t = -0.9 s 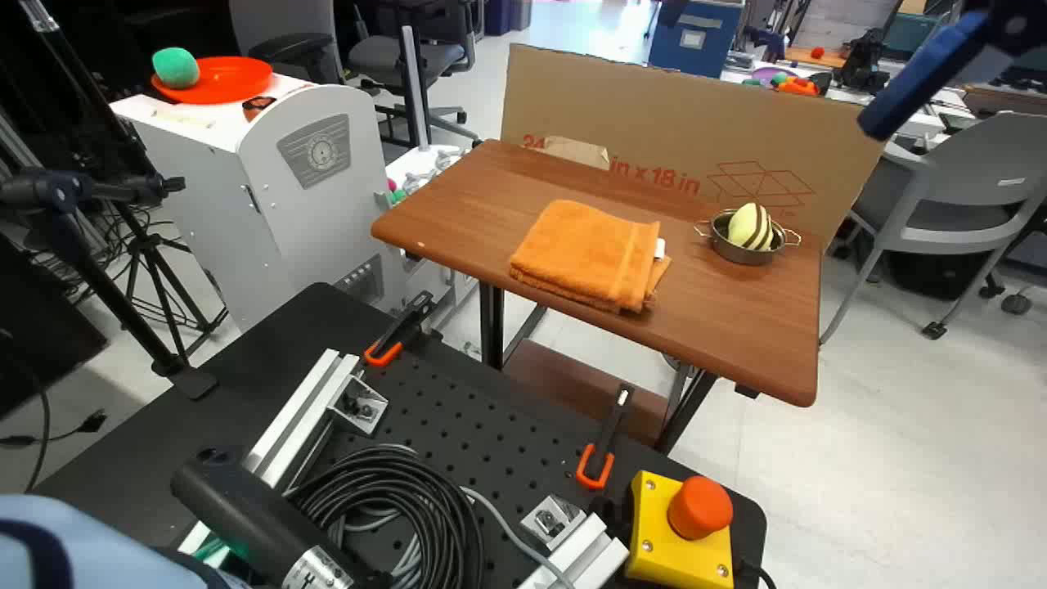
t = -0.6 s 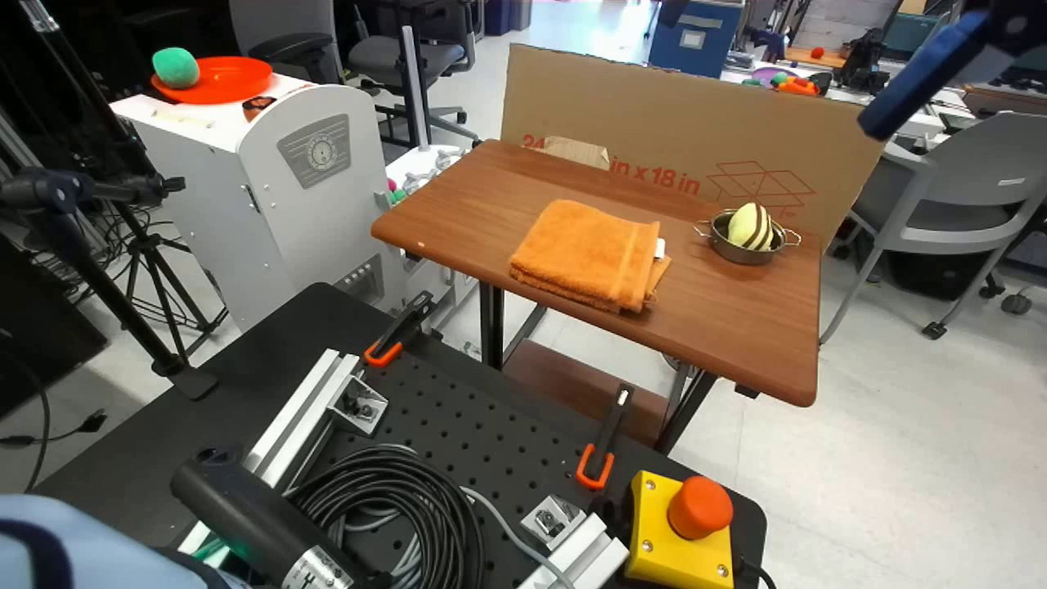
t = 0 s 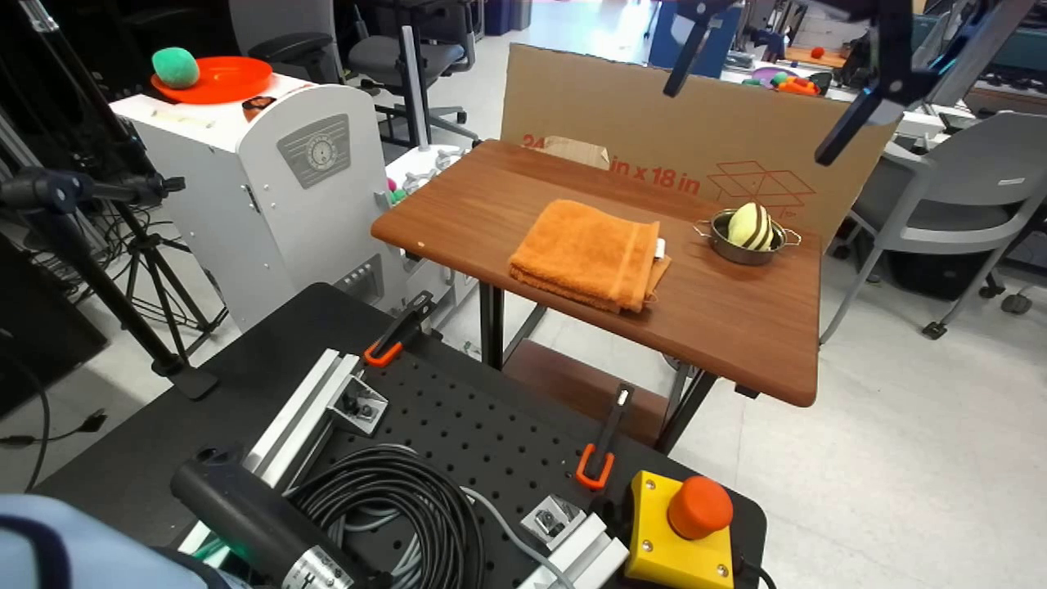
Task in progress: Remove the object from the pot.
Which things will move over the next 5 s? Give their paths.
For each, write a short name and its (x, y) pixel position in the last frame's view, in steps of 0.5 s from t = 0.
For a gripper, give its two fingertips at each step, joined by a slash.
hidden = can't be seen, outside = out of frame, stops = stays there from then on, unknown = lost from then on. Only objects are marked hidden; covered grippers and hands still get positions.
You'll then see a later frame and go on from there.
yellow striped plush toy: (749, 229) (749, 229) (749, 229) (749, 229) (749, 229) (753, 232) (757, 244) (755, 277) (754, 309) (750, 331) (740, 332)
gripper: (817, 161)/(679, 102) (824, 166)/(722, 131) (853, 187)/(768, 160) (796, 209)/(729, 186) (775, 228)/(713, 207) (768, 236)/(734, 226) (767, 237)/(759, 235) (799, 200)/(790, 198) (813, 256)/(803, 253) (751, 347)/(741, 345) (764, 334)/(716, 325)

